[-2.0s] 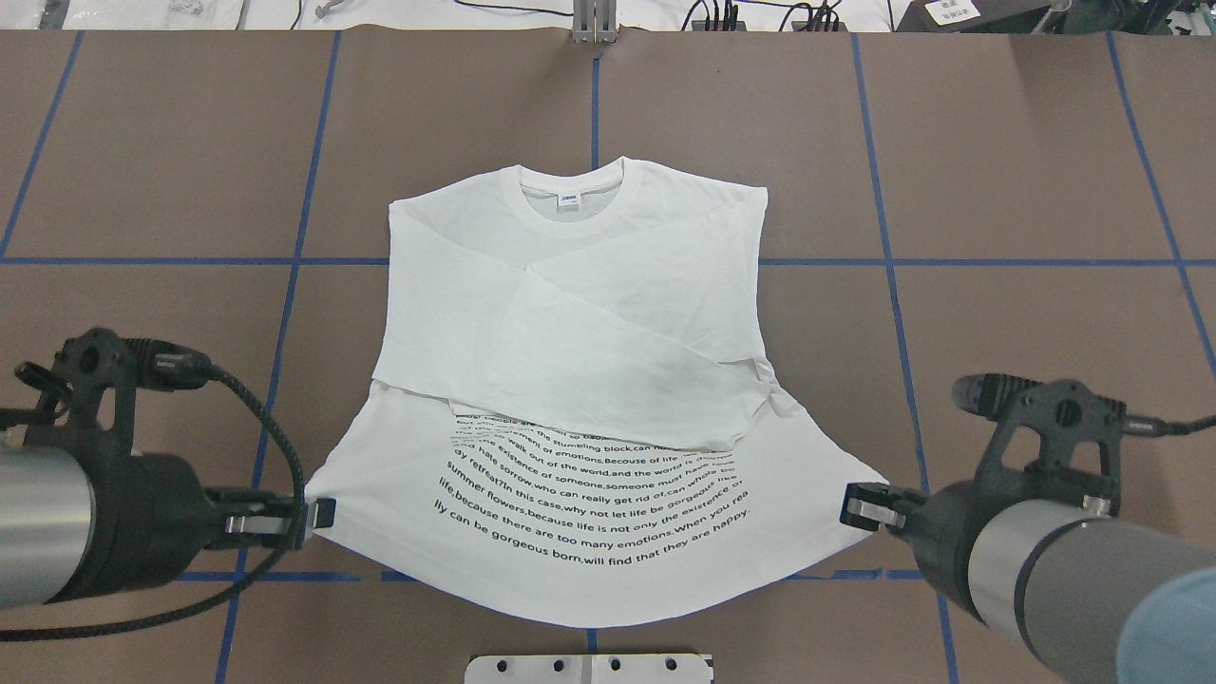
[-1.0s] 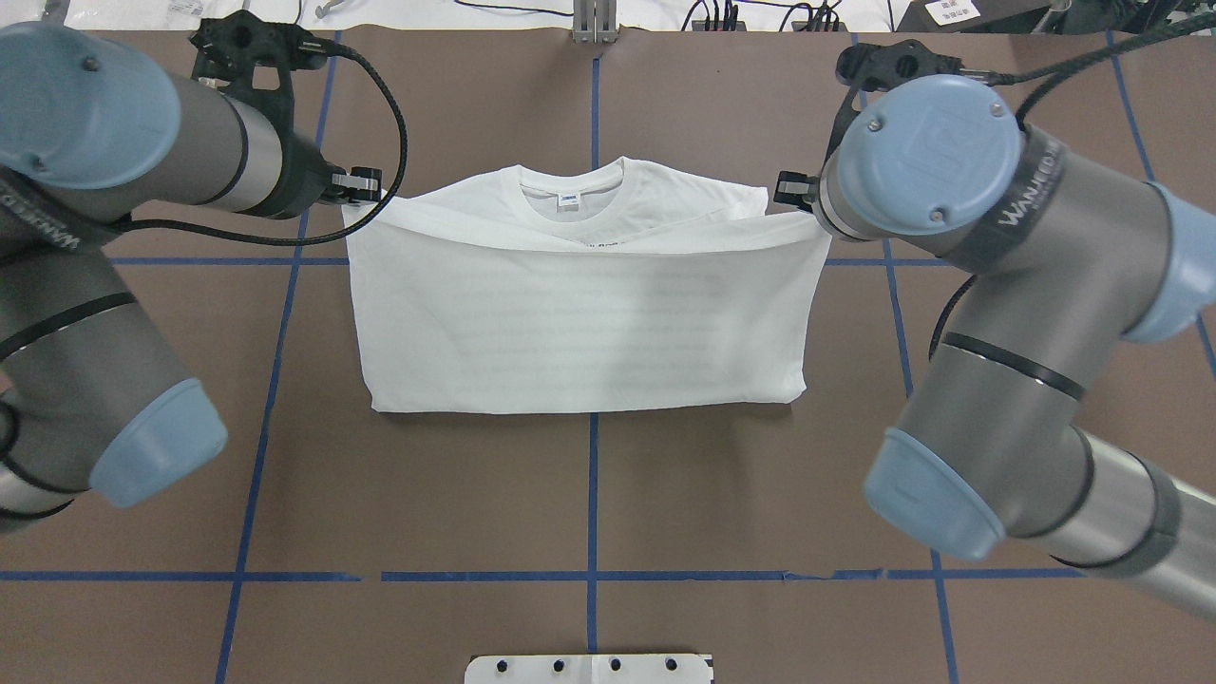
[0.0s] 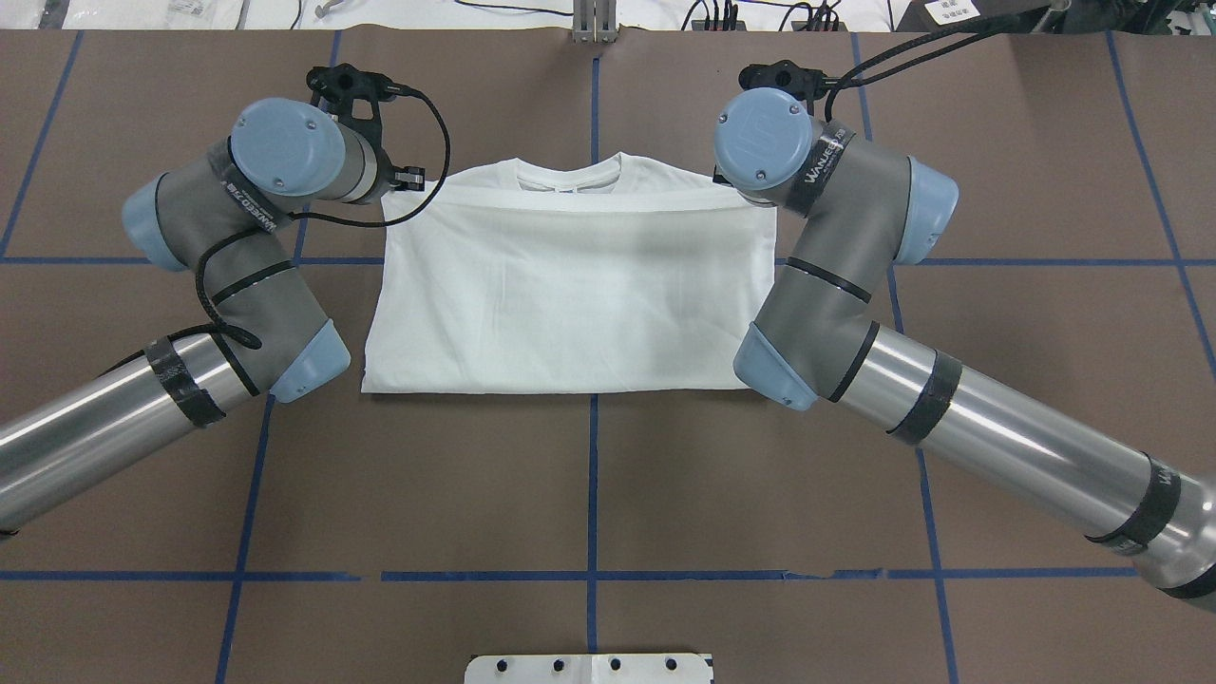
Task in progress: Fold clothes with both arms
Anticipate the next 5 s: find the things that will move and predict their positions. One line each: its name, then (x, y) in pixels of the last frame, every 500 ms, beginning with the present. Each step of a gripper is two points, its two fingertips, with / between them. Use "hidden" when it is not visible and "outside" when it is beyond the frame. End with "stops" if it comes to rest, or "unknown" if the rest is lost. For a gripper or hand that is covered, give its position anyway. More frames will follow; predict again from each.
white T-shirt: (576, 283) (576, 283) (576, 283) (576, 283) (576, 283) (554, 280) (508, 275) (453, 258) (429, 236) stops
robot's left gripper: (391, 182)/(393, 182) (393, 182)/(406, 184) (357, 247)/(415, 260) (357, 334)/(416, 345) (368, 361)/(424, 370) (401, 364)/(406, 365) (339, 318)/(341, 318) (243, 159)/(245, 160) (287, 95)/(289, 96) (277, 98)/(311, 116) (242, 107)/(302, 136)
robot's right gripper: (770, 189)/(772, 189) (749, 183)/(779, 187) (738, 190)/(809, 196) (741, 198)/(815, 204) (741, 201)/(815, 207) (737, 204)/(811, 209) (731, 213)/(805, 218) (717, 223)/(790, 227) (690, 232)/(763, 238) (646, 216)/(715, 235) (580, 207)/(638, 230)

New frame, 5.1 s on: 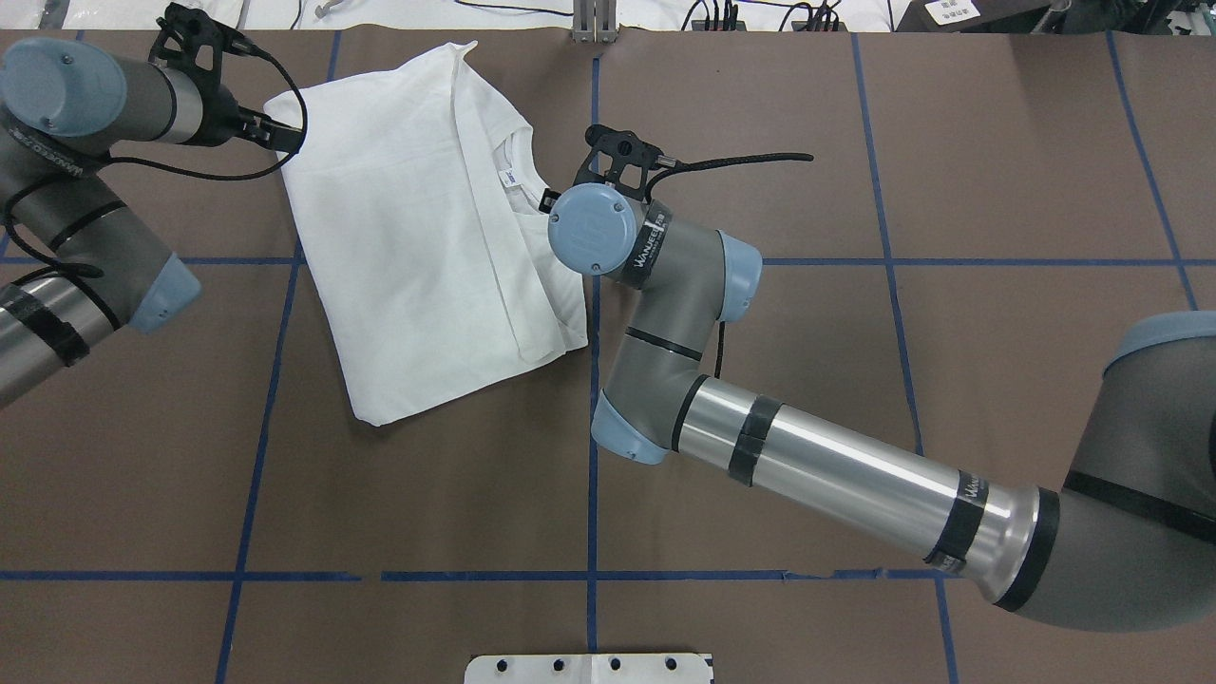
white T-shirt: (429, 232) (429, 232) (429, 232) (429, 232) (429, 232) (451, 242) (545, 279) (576, 304) stops
robot's left gripper: (239, 110)/(299, 137) (228, 119)/(290, 144) (223, 123)/(285, 147) (219, 125)/(281, 150) (219, 125)/(281, 150) (223, 123)/(285, 148) (232, 121)/(293, 147) stops
robot's right gripper: (571, 208)/(628, 230) (548, 212)/(599, 231) (546, 221)/(592, 235) (550, 223)/(589, 235) (568, 231)/(571, 232) (583, 232)/(585, 232) (681, 299)/(682, 300) (702, 340)/(709, 342) (665, 315)/(727, 326) (624, 248)/(693, 262) (611, 208)/(674, 221)

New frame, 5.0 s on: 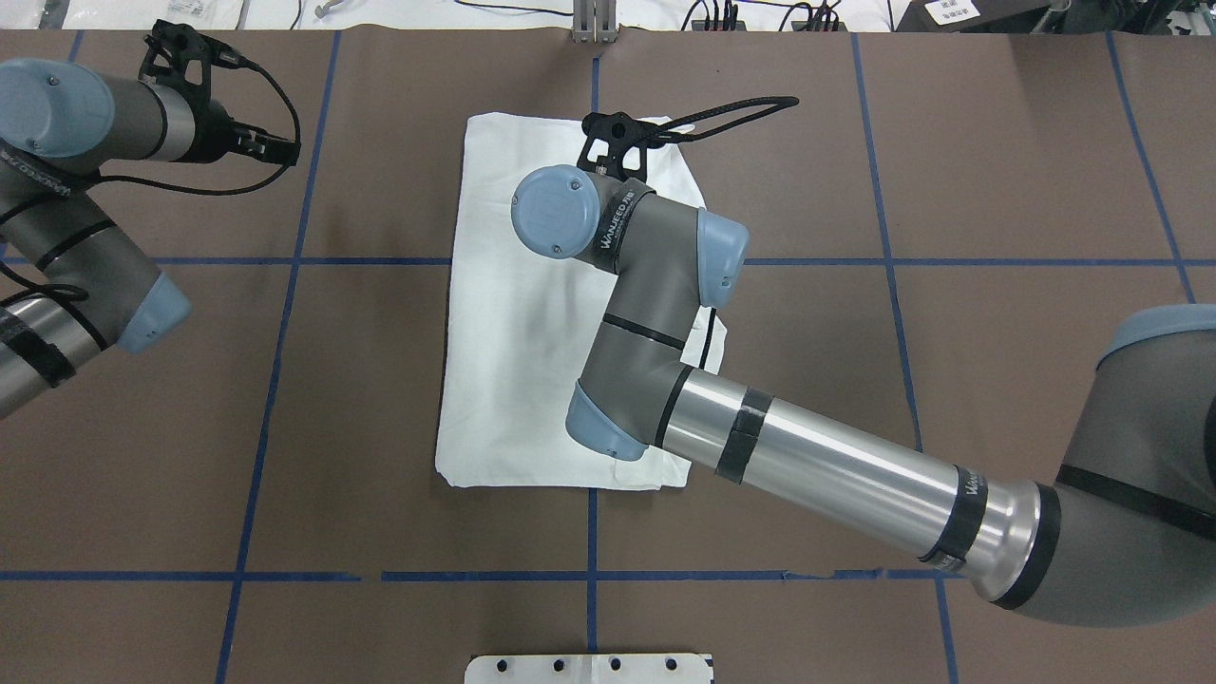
robot's right gripper: (611, 209)/(674, 222) (623, 214)/(684, 219) (638, 222)/(698, 222) (650, 227)/(710, 224) (689, 233)/(747, 221) (759, 230)/(818, 213) (686, 191)/(751, 180) (640, 173)/(702, 169) (636, 195)/(695, 191) (650, 206)/(708, 196) (666, 211)/(723, 191)

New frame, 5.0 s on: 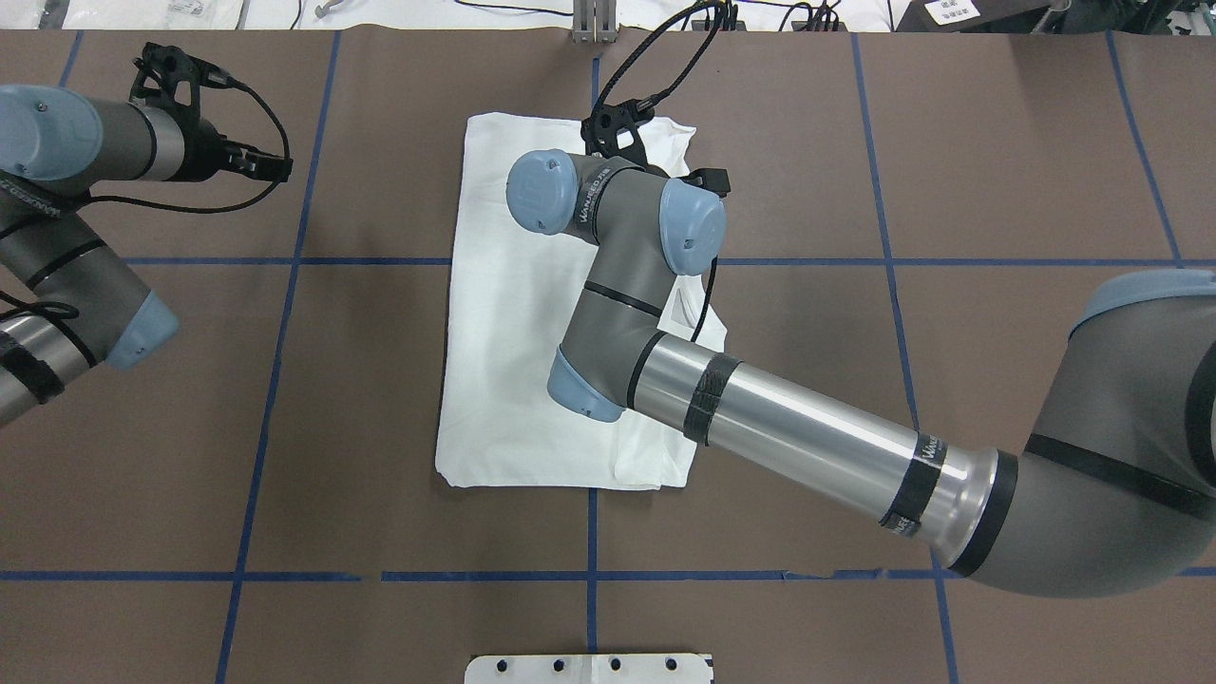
robot's left gripper: (229, 144)/(289, 166) (230, 144)/(291, 166) (232, 142)/(293, 164) (262, 158)/(320, 173) (324, 235)/(380, 239) (370, 356)/(429, 353) (417, 402)/(479, 400) (439, 430)/(492, 430) (442, 434)/(488, 434) (439, 437)/(485, 437) (444, 449)/(488, 450)
robot's right gripper: (664, 210)/(721, 191) (734, 210)/(790, 183) (738, 188)/(799, 158) (708, 231)/(778, 215) (723, 319)/(795, 327) (721, 388)/(791, 404) (723, 392)/(792, 408) stops

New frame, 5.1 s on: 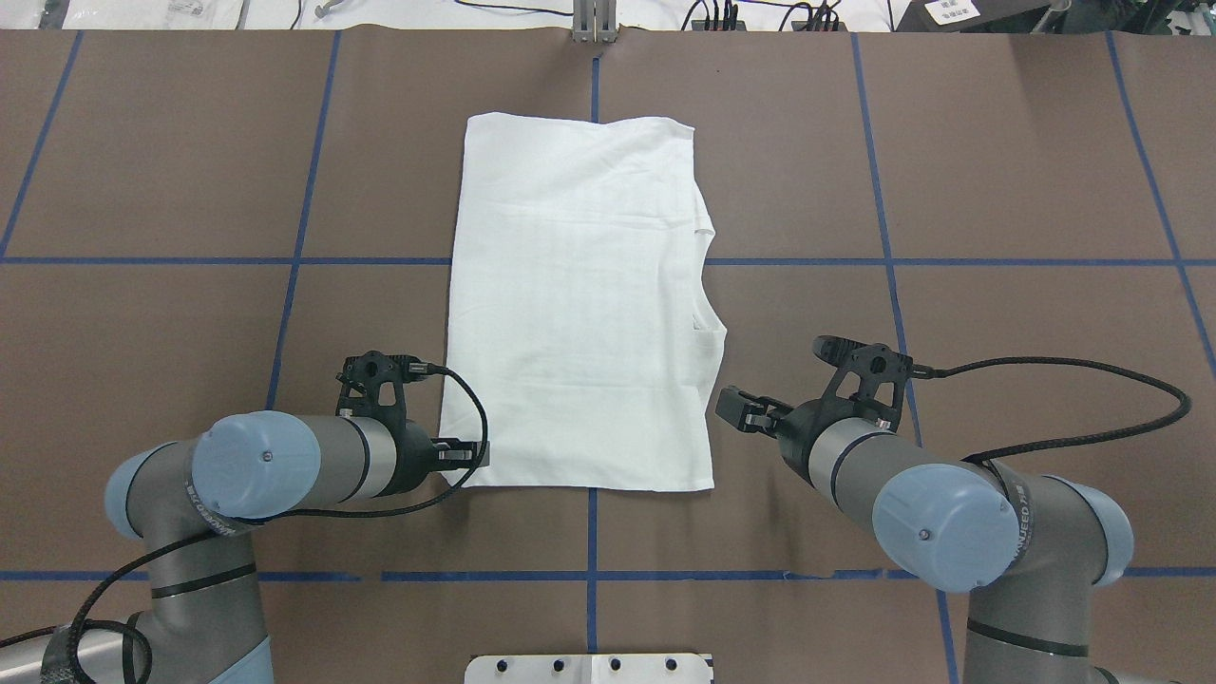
robot's left gripper: (446, 450)/(487, 451) (469, 451)/(472, 451) (473, 449)/(475, 449) (475, 449)/(477, 449) stops
robot's right gripper: (730, 395)/(799, 411) (727, 399)/(796, 416) (699, 412)/(760, 445) (650, 429)/(707, 470) (642, 446)/(699, 487) (634, 452)/(689, 493) (631, 448)/(685, 488) (627, 446)/(678, 484) (635, 446)/(664, 470) (648, 453)/(652, 456) (654, 451)/(658, 454)

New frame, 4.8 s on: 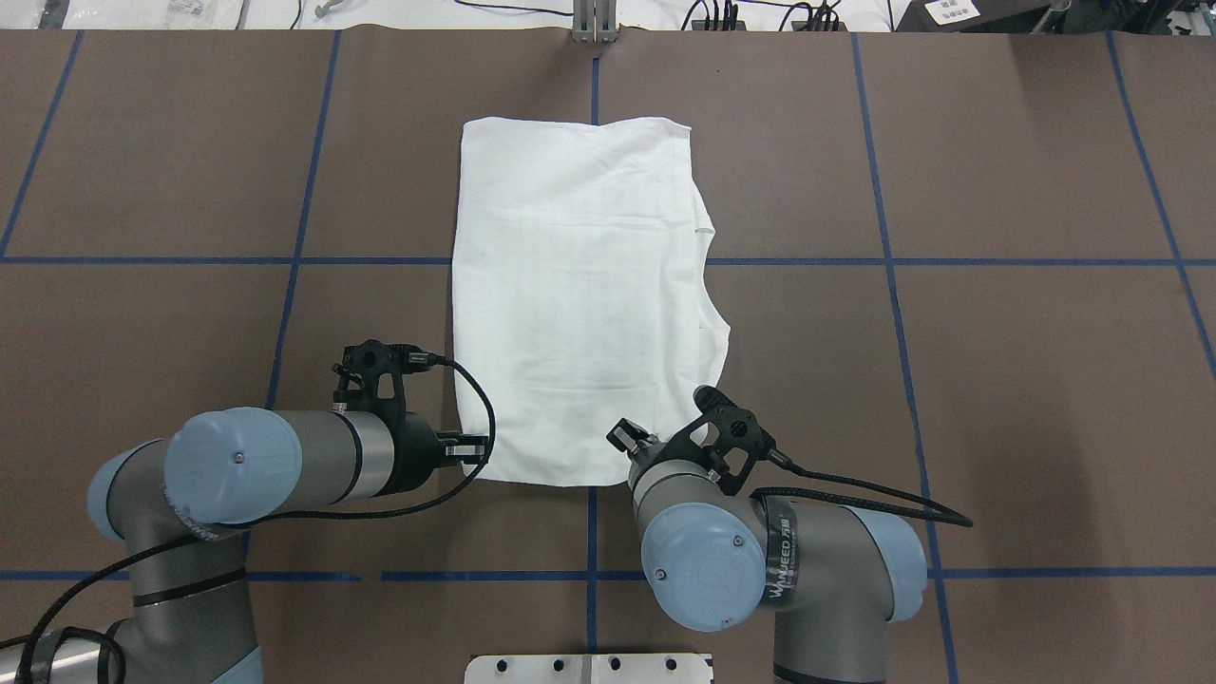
white T-shirt: (583, 306) (588, 365) (593, 391) (591, 362) (588, 338) (585, 327) (585, 318) stops
robot's left gripper: (482, 444)/(485, 444) (468, 464)/(471, 464) (476, 466)/(480, 466) (464, 360)/(468, 360) (478, 268)/(481, 268) (484, 247)/(486, 246) (479, 246)/(493, 246) (427, 217)/(486, 229) (391, 202)/(455, 223) (390, 203)/(453, 223) (398, 214)/(462, 230)
robot's right gripper: (649, 446)/(654, 449) (671, 489)/(676, 493) (689, 487)/(694, 491) (664, 376)/(669, 380) (644, 302)/(649, 305) (623, 266)/(627, 269) (642, 241)/(647, 244) (624, 224)/(663, 246) (593, 251)/(652, 283) (624, 240)/(683, 261) (675, 180)/(736, 194)

